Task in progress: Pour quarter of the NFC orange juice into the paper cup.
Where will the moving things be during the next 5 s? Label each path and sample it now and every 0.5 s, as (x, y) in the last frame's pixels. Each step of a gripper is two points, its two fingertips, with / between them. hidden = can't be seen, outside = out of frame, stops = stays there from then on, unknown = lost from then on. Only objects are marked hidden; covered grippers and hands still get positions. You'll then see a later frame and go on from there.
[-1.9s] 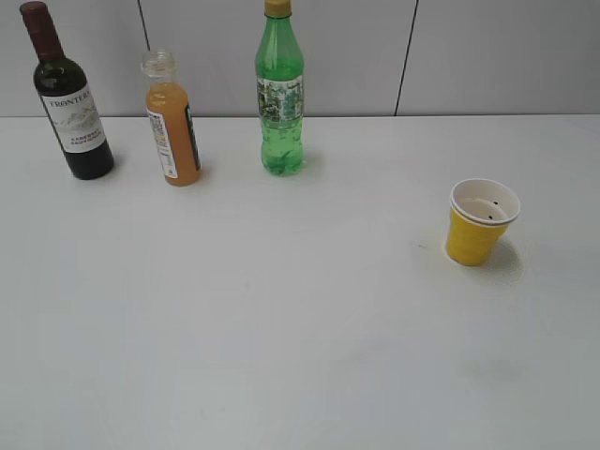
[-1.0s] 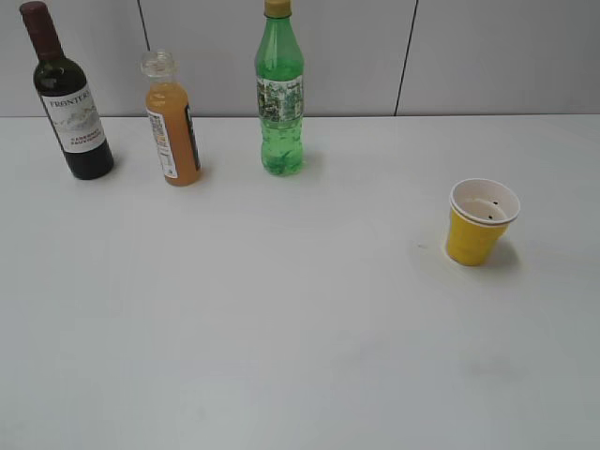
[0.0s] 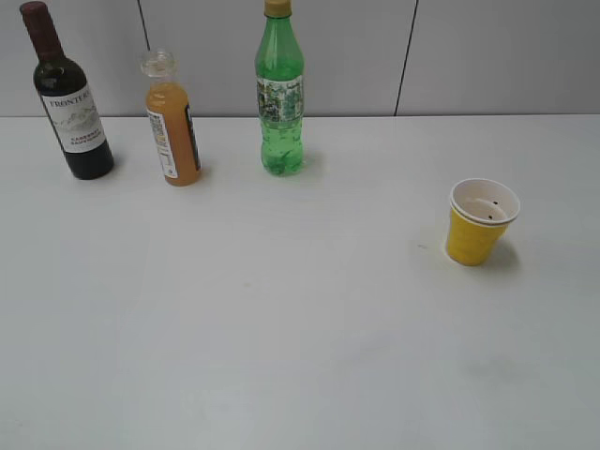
robot's right gripper: outside outside outside (531, 193)/(592, 180) (508, 206)/(569, 197) (493, 254)/(548, 248) (475, 262)/(527, 255) (461, 253)/(510, 246) (450, 251)/(496, 247) (443, 239)/(487, 235) (443, 240)/(479, 236)

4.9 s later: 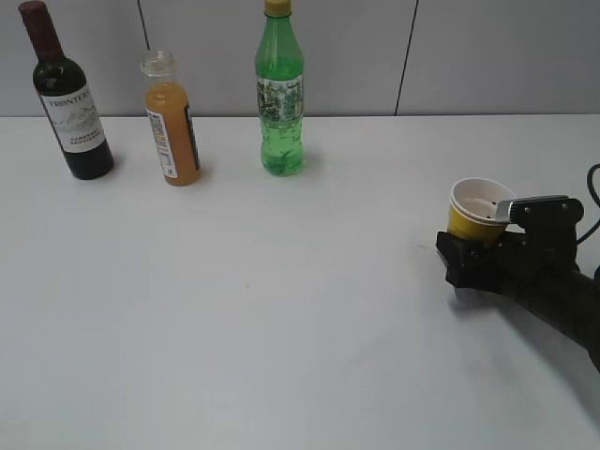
yellow paper cup: (480, 220) (480, 220) (472, 206) (433, 219) (390, 191) (330, 179) (298, 201) (288, 227) (289, 240) (295, 237) (295, 237)
robot's right gripper: (443, 240)/(479, 236) (445, 238)/(479, 235) (437, 225)/(470, 219) (397, 241)/(424, 222) (360, 234)/(376, 206) (295, 206)/(311, 176) (268, 267)/(280, 236) (268, 273)/(279, 244) (269, 285)/(281, 246) (296, 283)/(307, 244) (328, 276)/(339, 236)

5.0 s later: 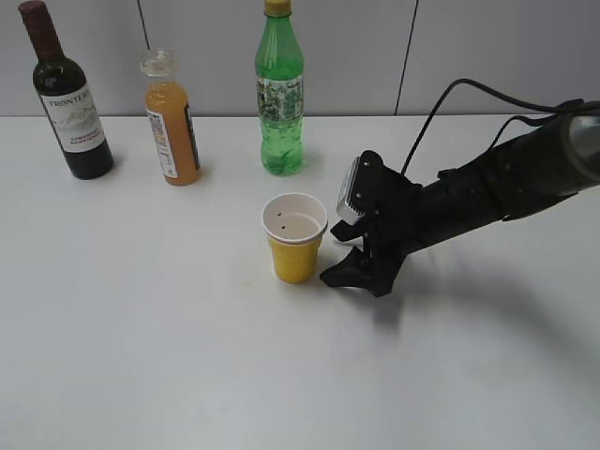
robot's right gripper: (325, 278)/(335, 238) (369, 199)/(391, 161) (489, 111)/(542, 90) (559, 98)/outside outside outside outside outside stops

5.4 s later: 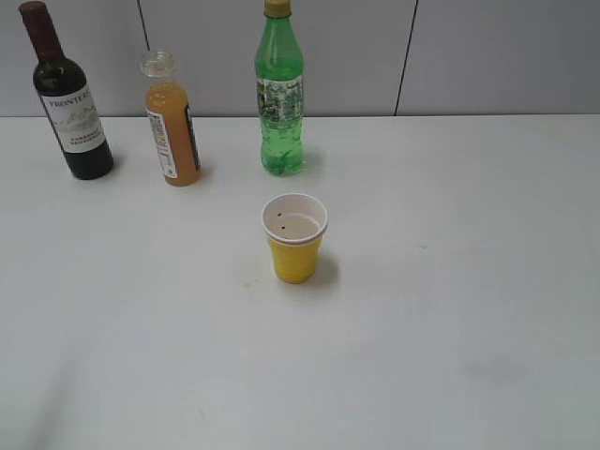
orange juice bottle: (172, 122) (172, 122) (172, 122) (172, 122) (172, 122) (172, 122) (171, 122) (165, 122) (142, 108) (137, 114) (143, 133)
robot's left gripper: outside outside (71, 115)/(125, 124) (127, 131)/(173, 138) (132, 145)/(180, 147) (151, 129)/(196, 132) (163, 132)/(202, 136) (167, 136)/(195, 139) (143, 118)/(175, 124) (120, 136)/(158, 146) (124, 157)/(163, 176)

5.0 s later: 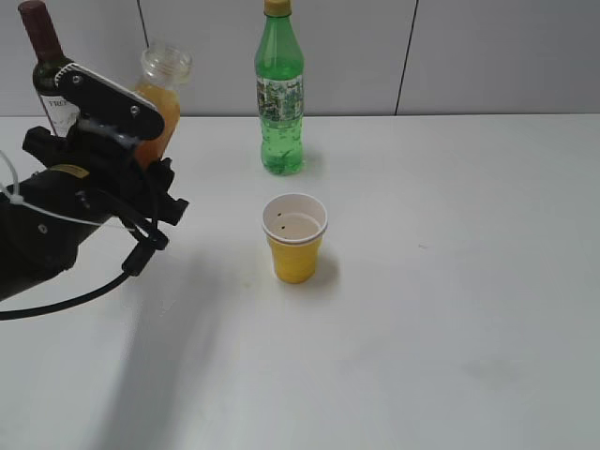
orange juice bottle: (143, 134) (150, 143) (160, 150) (176, 152) (189, 155) (189, 162) (189, 169) (189, 169) (189, 168) (189, 168) (197, 177)
robot's left gripper: (121, 156)/(161, 175) (129, 153)/(162, 181) (141, 163)/(171, 193) (169, 154)/(195, 185) (159, 152)/(181, 186) (167, 170)/(184, 207) (164, 162)/(179, 199) (163, 158)/(176, 196) (162, 157)/(175, 195) (162, 156)/(175, 194) (171, 174)/(191, 208)

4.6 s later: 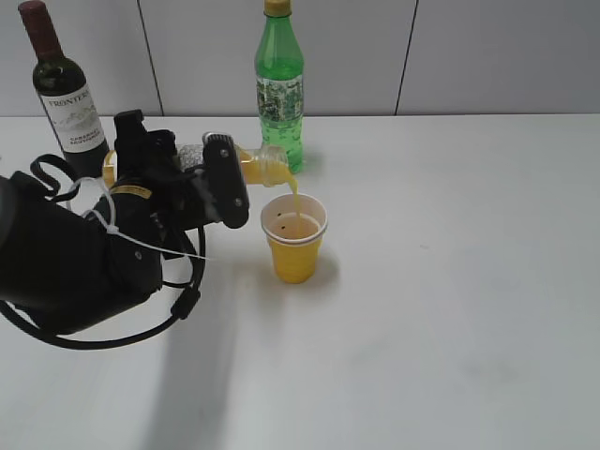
orange juice bottle: (189, 168) (197, 177) (182, 149) (171, 130) (164, 122) (160, 116) (169, 121) stops
robot's left gripper: (163, 157)/(176, 194) (175, 180)/(197, 213) (192, 179)/(229, 192) (161, 137)/(195, 140) (174, 121)/(206, 124) (164, 135)/(193, 138) (172, 137)/(201, 140) (163, 129)/(206, 136) (124, 136)/(172, 145) (61, 166)/(111, 181) outside

